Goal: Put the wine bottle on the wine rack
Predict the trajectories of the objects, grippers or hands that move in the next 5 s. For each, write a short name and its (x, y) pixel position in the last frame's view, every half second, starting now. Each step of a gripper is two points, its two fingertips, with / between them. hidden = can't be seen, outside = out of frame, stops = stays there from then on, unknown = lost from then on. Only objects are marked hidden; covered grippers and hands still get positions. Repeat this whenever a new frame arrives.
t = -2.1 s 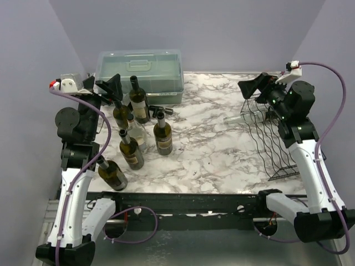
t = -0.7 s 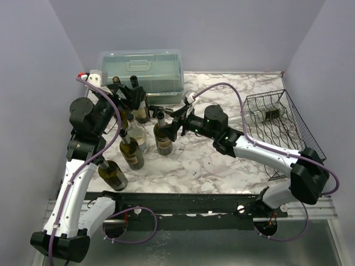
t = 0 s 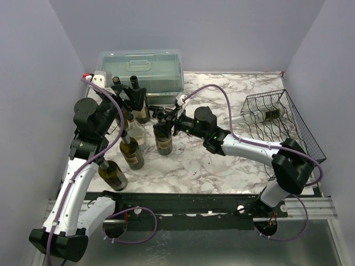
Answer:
green wine bottle with brown and cream label: (163, 137) (162, 138) (162, 140) (187, 135) hidden hidden (224, 129) (227, 131) (230, 132) (244, 131) (256, 129)
robot's left gripper: (123, 84)/(144, 87) (124, 85)/(145, 88) (122, 85)/(144, 88) (120, 85)/(142, 87) (121, 86)/(143, 88) (121, 87)/(144, 89) (125, 89)/(148, 91) (135, 92)/(157, 97) (139, 94)/(161, 100) (142, 96)/(164, 102) (143, 97)/(166, 103)
robot's right gripper: (153, 127)/(159, 118) (152, 124)/(155, 119) (153, 120)/(156, 116) (168, 117)/(172, 113) (188, 120)/(190, 115) (196, 125)/(197, 120) (203, 129)/(204, 124) (206, 135)/(206, 130) (212, 134)/(213, 130) (223, 136)/(222, 131) (229, 132)/(229, 127)

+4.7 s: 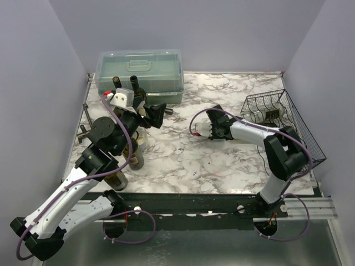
green wine bottle with brown and cream label: (251, 131) (259, 129) (262, 128) (265, 128) (267, 127) (265, 129) stops
robot's left gripper: (143, 96)/(165, 103) (144, 97)/(166, 104) (144, 97)/(166, 104) (144, 97)/(166, 104) (143, 97)/(166, 104) (143, 97)/(165, 104) (140, 96)/(163, 103) (141, 89)/(165, 95) (128, 79)/(155, 86) (105, 84)/(134, 88) (106, 86)/(134, 89)
robot's right gripper: (226, 133)/(225, 128) (231, 130)/(231, 126) (235, 128)/(235, 123) (240, 126)/(240, 122) (239, 130)/(240, 123) (238, 136)/(238, 123) (224, 142)/(223, 127) (193, 147)/(195, 126) (166, 141)/(171, 122) (155, 129)/(161, 118) (140, 133)/(147, 122)

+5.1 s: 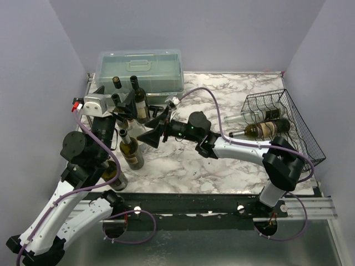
green wine bottle with brown label: (131, 152) (131, 152) (131, 152) (131, 152) (130, 155) (139, 155) (158, 150) (191, 152) (222, 154) (235, 155) (241, 154)
robot's left gripper: (105, 86)/(133, 89) (105, 86)/(133, 89) (102, 86)/(130, 89) (101, 87)/(129, 90) (99, 88)/(128, 91) (101, 88)/(129, 91) (103, 88)/(131, 91) (107, 89)/(135, 92) (108, 89)/(136, 93) (109, 90)/(136, 94) (112, 90)/(139, 95)
robot's right gripper: (137, 137)/(144, 125) (124, 144)/(132, 127) (116, 143)/(123, 129) (112, 142)/(119, 130) (114, 139)/(117, 133) (122, 140)/(125, 135) (141, 132)/(145, 127) (171, 143)/(172, 137) (196, 158)/(196, 152) (211, 160)/(210, 155) (216, 161)/(216, 156)

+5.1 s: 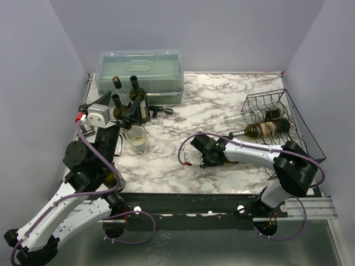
green wine bottle with brown label: (242, 154) (252, 152) (261, 150) (266, 148) (271, 146) stops
robot's left gripper: (112, 91)/(140, 96) (110, 92)/(137, 96) (110, 92)/(138, 97) (111, 92)/(139, 97) (112, 92)/(140, 97) (114, 93)/(142, 98) (116, 92)/(143, 98) (118, 91)/(146, 97) (122, 82)/(149, 86) (125, 75)/(152, 79) (115, 76)/(142, 79)
robot's right gripper: (217, 160)/(216, 155) (221, 155)/(220, 150) (234, 158)/(233, 153) (238, 153)/(237, 148) (242, 151)/(241, 146) (244, 149)/(243, 143) (244, 153)/(242, 139) (232, 160)/(229, 143) (205, 146)/(211, 124) (156, 154)/(160, 134) (124, 168)/(130, 147)

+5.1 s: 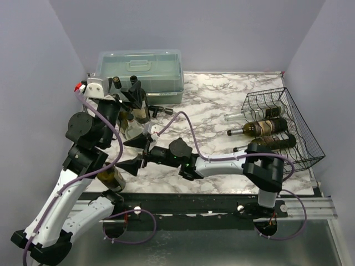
olive wine bottle with dark label: (110, 175) (110, 175) (109, 175) (111, 173) (131, 165) hidden hidden hidden (235, 174) (241, 171) (244, 170)
robot's left gripper: (112, 78)/(138, 80) (106, 81)/(133, 84) (102, 82)/(129, 84) (102, 82)/(129, 84) (105, 83)/(132, 85) (109, 82)/(135, 85) (113, 82)/(140, 85) (120, 83)/(146, 88) (123, 84)/(149, 90) (125, 86)/(151, 92) (128, 87)/(154, 94)
robot's right gripper: (115, 165)/(122, 145) (97, 171)/(105, 150) (89, 167)/(99, 150) (95, 159)/(98, 154) (122, 151)/(126, 146) (144, 150)/(148, 145) (162, 169)/(162, 163) (192, 178)/(191, 172) (207, 177)/(207, 171) (216, 175)/(215, 170) (221, 175)/(220, 169)

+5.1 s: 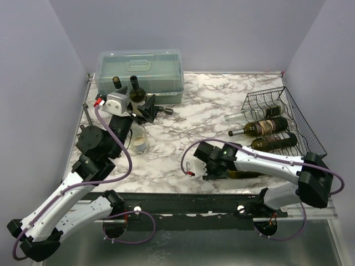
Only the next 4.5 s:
olive wine bottle with dark label: (244, 170) (247, 170) (251, 168) (254, 160) (248, 154) (252, 158) (257, 162) (259, 165) (262, 167) (265, 166)
robot's left gripper: (128, 87)/(154, 94) (127, 87)/(154, 94) (129, 88)/(155, 96) (128, 88)/(155, 96) (129, 88)/(155, 96) (131, 88)/(157, 97) (122, 91)/(148, 95) (113, 92)/(140, 92) (117, 91)/(144, 92) (117, 91)/(144, 92)
robot's right gripper: (220, 175)/(220, 169) (224, 174)/(223, 169) (231, 177)/(230, 171) (218, 163)/(217, 157) (214, 156)/(213, 150) (227, 168)/(226, 162) (227, 172)/(226, 167) (231, 177)/(229, 171) (235, 180)/(233, 175) (237, 179)/(234, 174)

